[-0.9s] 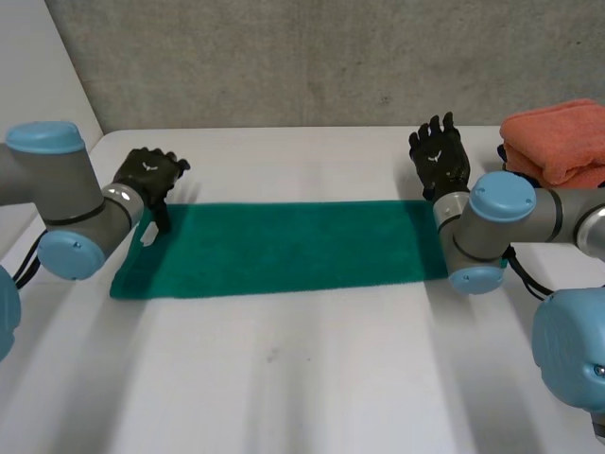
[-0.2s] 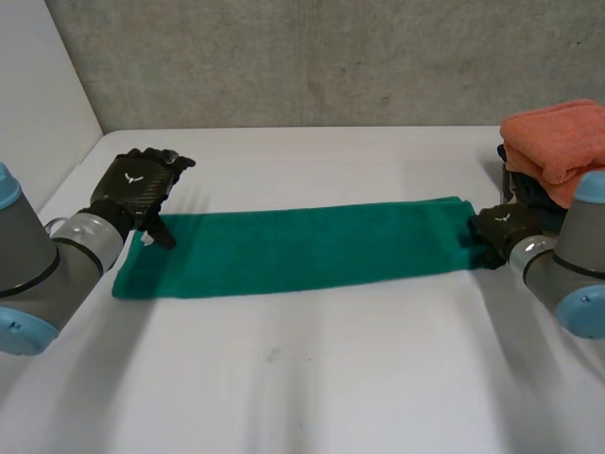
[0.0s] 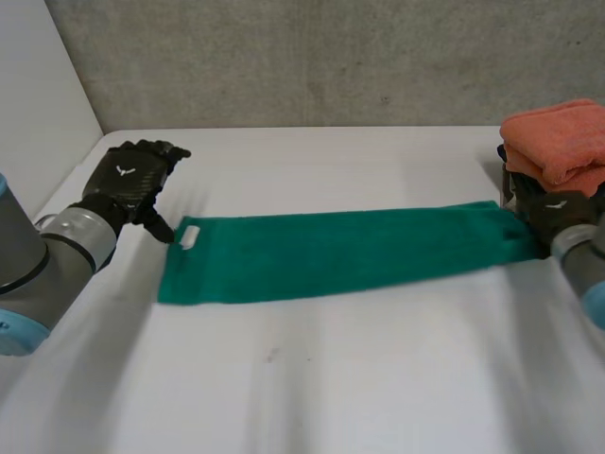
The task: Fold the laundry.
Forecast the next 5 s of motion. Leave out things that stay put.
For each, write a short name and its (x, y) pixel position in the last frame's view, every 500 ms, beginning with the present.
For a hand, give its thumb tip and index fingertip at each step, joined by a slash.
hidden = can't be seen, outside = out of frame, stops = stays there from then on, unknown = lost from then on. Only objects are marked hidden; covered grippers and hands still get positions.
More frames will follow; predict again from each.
green towel: (348, 253) (331, 253) (302, 264) (301, 264) (320, 269) (334, 275) (337, 278) (317, 271) (304, 272) (304, 281) (299, 282)
left black-gloved robot hand: (170, 238)/(188, 153) (153, 232)/(167, 140) (177, 237)/(199, 145) (230, 262)/(250, 187) (221, 255)/(245, 176) (277, 268)/(307, 187) (247, 260)/(274, 182) (194, 249)/(214, 162) (231, 268)/(251, 178) (296, 298)/(320, 215) (251, 275)/(277, 188)
right black-gloved robot hand: (529, 244)/(519, 214) (307, 194)/(298, 177) (325, 267)/(281, 188) (368, 283)/(345, 239) (411, 294)/(395, 259) (423, 298)/(408, 267) (427, 297)/(412, 267) (334, 288)/(319, 260) (297, 288)/(281, 243) (343, 297)/(327, 223) (354, 291)/(318, 213)

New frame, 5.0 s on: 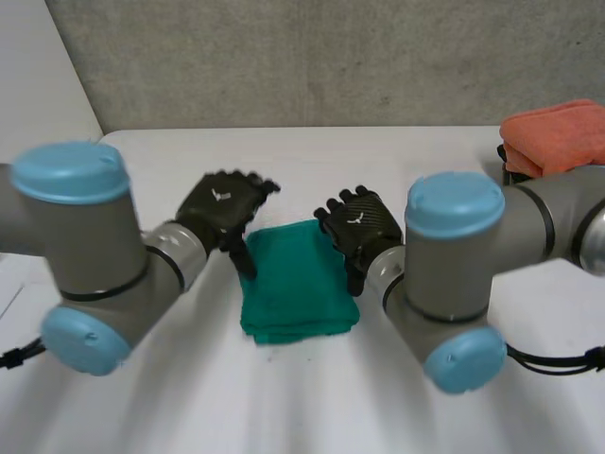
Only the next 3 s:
green towel: (299, 282) (295, 282) (393, 223) (491, 164) (570, 118) (570, 125) (570, 132)
left black-gloved robot hand: (251, 275)/(277, 188) (295, 295)/(370, 193) (295, 263)/(361, 153) (295, 231)/(353, 113) (284, 192)/(335, 73) (232, 127)/(278, 37) (180, 62)/(222, 0)
right black-gloved robot hand: (354, 291)/(318, 213) (304, 317)/(288, 261) (408, 253)/(395, 205) (512, 188)/(502, 149) (596, 137)/(588, 104) outside outside

